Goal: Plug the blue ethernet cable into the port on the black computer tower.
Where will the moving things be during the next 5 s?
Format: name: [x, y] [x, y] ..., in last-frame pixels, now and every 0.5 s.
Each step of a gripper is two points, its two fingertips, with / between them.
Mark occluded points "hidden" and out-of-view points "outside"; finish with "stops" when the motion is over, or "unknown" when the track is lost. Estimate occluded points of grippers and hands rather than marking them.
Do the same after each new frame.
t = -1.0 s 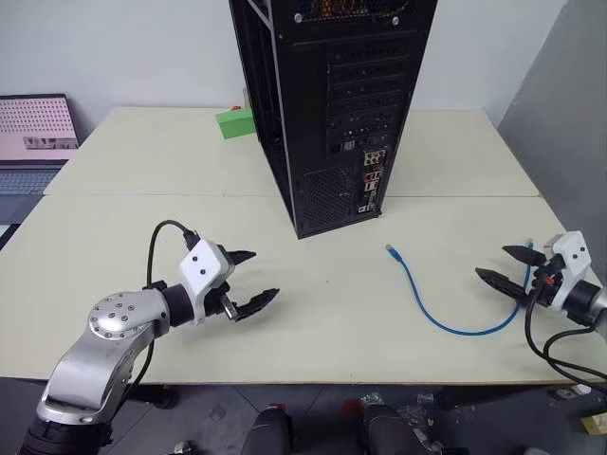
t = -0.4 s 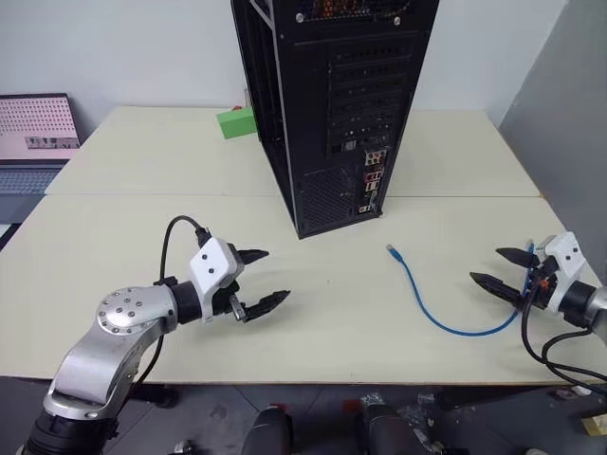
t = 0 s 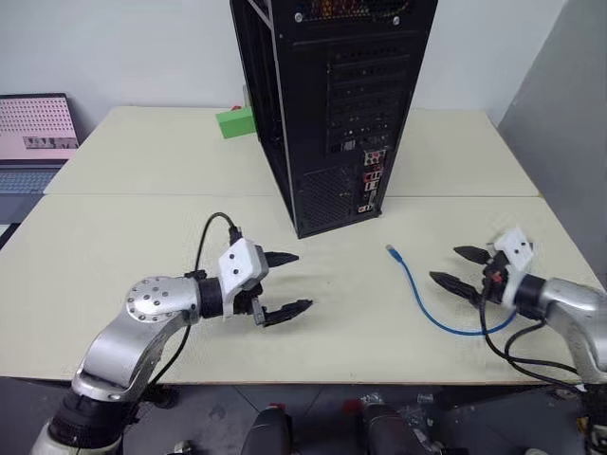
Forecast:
blue ethernet cable: [464, 299] [464, 299] [463, 299] [459, 300] [443, 301] [441, 301] [441, 302] [442, 303] [444, 303] [443, 299] [443, 298]
left gripper: [299, 258]/[313, 302] [312, 260]/[323, 304] [308, 260]/[320, 303] [301, 255]/[313, 296] [324, 275]/[326, 319] [333, 287]/[333, 306] [336, 290]/[335, 298] [340, 288]/[338, 298] [345, 286]/[341, 296] [345, 277]/[341, 289] [346, 276]/[343, 287]
right gripper: [453, 248]/[429, 272] [414, 251]/[389, 270] [401, 250]/[387, 262] [377, 272]/[374, 279] [346, 287]/[346, 296] [344, 288]/[344, 298] [349, 284]/[349, 298] [368, 271]/[365, 300] [360, 276]/[353, 299] [356, 279]/[350, 294] [352, 279]/[349, 286]

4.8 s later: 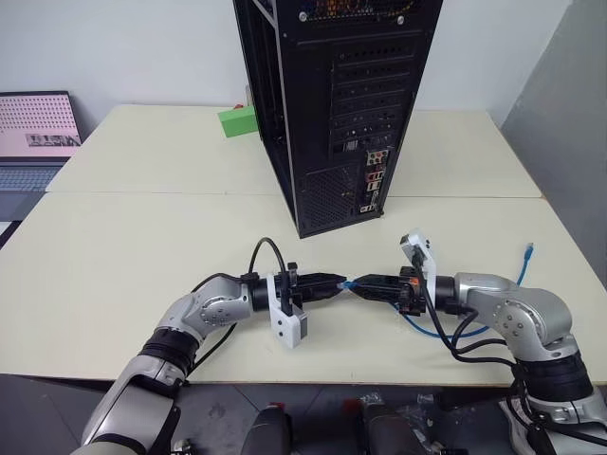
blue ethernet cable: [443, 299] [443, 298] [455, 293] [469, 254] [461, 247] [460, 246] [458, 245] [457, 245] [453, 243] [449, 241] [445, 240]
left gripper: [347, 278]/[343, 288] [345, 273]/[341, 284] [337, 242]/[348, 279] [305, 207]/[368, 224] [303, 197]/[365, 219] [303, 196]/[365, 218] stops
right gripper: [353, 281]/[349, 288] [351, 278]/[349, 283] [374, 251]/[372, 256] [399, 189]/[396, 193] [384, 187]/[380, 191] [384, 185]/[380, 190] [383, 184]/[380, 189] [383, 183]/[379, 188] [379, 182]/[376, 187] [376, 182]/[372, 186] [372, 181]/[368, 186]

